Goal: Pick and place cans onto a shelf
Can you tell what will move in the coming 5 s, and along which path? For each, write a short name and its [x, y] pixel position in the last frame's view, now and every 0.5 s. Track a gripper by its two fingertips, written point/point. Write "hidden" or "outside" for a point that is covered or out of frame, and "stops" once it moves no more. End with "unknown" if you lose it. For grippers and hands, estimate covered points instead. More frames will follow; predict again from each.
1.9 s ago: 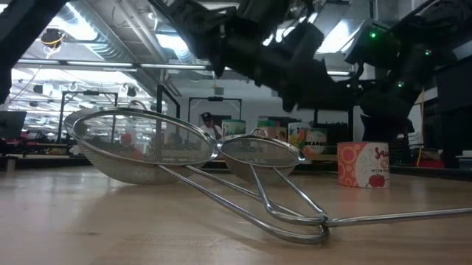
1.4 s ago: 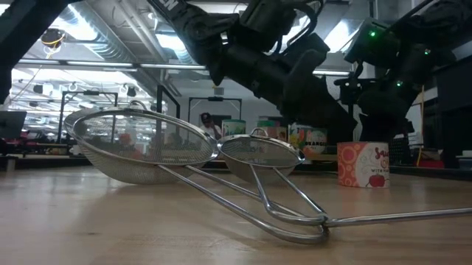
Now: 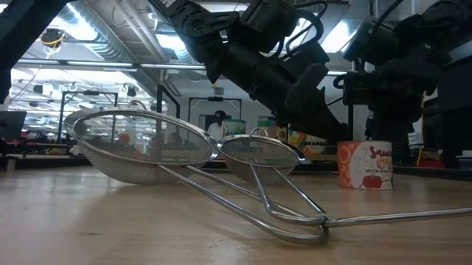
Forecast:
red and white Saucy O's can: [365, 165] [366, 165] [367, 166] [367, 166] [367, 166] [367, 166] [366, 165] [364, 165] [359, 154] [348, 111] [298, 50]
robot's left gripper: [341, 138]/[345, 138] [360, 115]/[363, 113] [383, 95]/[389, 90] [371, 108]/[380, 106] [363, 120]/[370, 120] [382, 84]/[391, 80] [367, 143]/[375, 145] [363, 149]/[369, 152] [368, 140]/[369, 140] [367, 98]/[368, 98] [309, 19]/[309, 19]

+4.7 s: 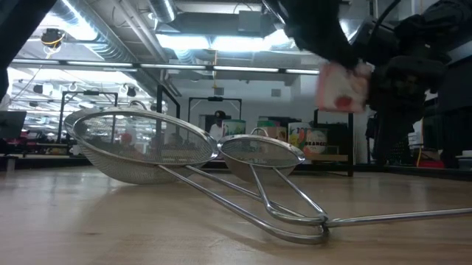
red and white Saucy O's can: [342, 88] [268, 24] [238, 64] [214, 98] [211, 106] [208, 113] [207, 122] [206, 131] [206, 136] stops
robot's left gripper: [354, 69]/[354, 69] [274, 5]/[274, 5] [231, 39]/[231, 39] [216, 89]/[216, 89] [212, 100]/[212, 100] [216, 103]/[216, 103] [216, 124]/[216, 124] [212, 126]/[213, 126] [212, 127]/[213, 127] [211, 125]/[216, 125] [212, 124]/[217, 124]
robot's right gripper: [379, 154]/[377, 159] [380, 154]/[377, 159] [375, 152]/[373, 157] [371, 150]/[369, 156] [370, 149]/[367, 155] [370, 149]/[367, 155] [365, 146]/[361, 151] stops

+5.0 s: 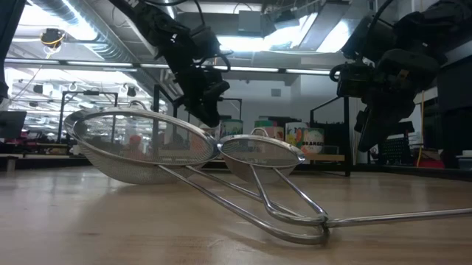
red and white Saucy O's can: [206, 137] [202, 141] [202, 141] [202, 141] [201, 141] [200, 141] [198, 141] [194, 141] stops
robot's left gripper: [212, 124]/[217, 124] [224, 97]/[229, 95] [210, 90]/[215, 89] [205, 127]/[209, 127] [205, 129]/[207, 130] [200, 130]/[200, 130] [196, 130]/[196, 130] [189, 127]/[189, 127] [190, 127]/[189, 127] [191, 126]/[188, 127] [196, 119]/[194, 120]

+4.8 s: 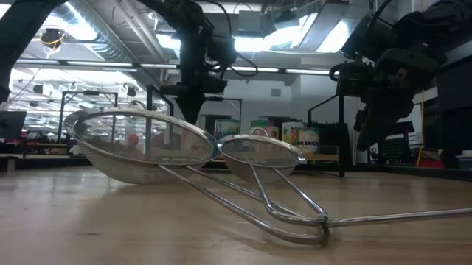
robot's left gripper: [193, 124]/[190, 124] [202, 93]/[200, 93] [148, 22]/[147, 16] outside outside outside outside outside outside outside [205, 83]/[205, 83]

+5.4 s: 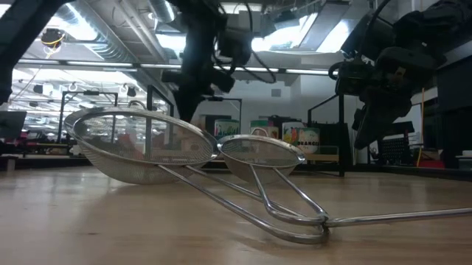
robot's left gripper: [185, 124]/[185, 124] [180, 138]/[180, 138] [181, 138]/[179, 138] [182, 138]/[179, 138] [190, 119]/[187, 120] [215, 43]/[214, 42] outside outside outside [120, 10]/[116, 5] [113, 34]/[109, 31]

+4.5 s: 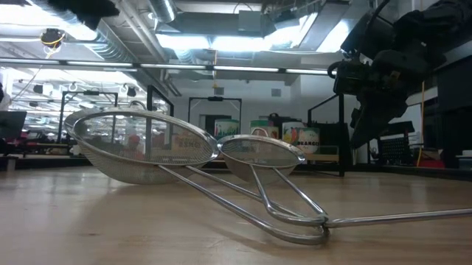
robot's left gripper: [120, 10]/[116, 5] [113, 34]/[109, 31] [114, 52]/[110, 49] [122, 60]/[119, 58] [125, 62]/[122, 60] stops
robot's right gripper: [354, 143]/[351, 148] [353, 143]/[351, 148] [329, 51]/[323, 61] outside outside outside [403, 4]/[393, 11] [387, 48]/[379, 53] [378, 63]/[371, 67] [371, 71]/[366, 75] [371, 71]/[366, 75]

